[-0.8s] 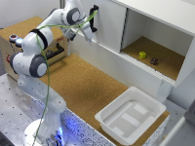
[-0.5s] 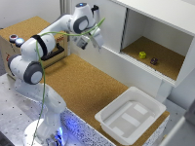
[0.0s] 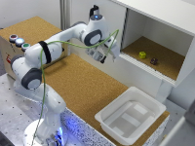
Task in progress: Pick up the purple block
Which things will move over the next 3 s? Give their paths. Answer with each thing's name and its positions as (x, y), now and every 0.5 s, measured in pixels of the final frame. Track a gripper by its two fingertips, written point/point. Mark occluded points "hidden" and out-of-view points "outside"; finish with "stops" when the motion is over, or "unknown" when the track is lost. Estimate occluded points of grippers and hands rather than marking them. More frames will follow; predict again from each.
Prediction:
gripper: (114, 57)/(106, 52) (121, 63)/(114, 56) (132, 69)/(125, 63) (146, 71)/(137, 65) (154, 64)/(144, 59) (155, 61)/(144, 56) (157, 61)/(147, 56)

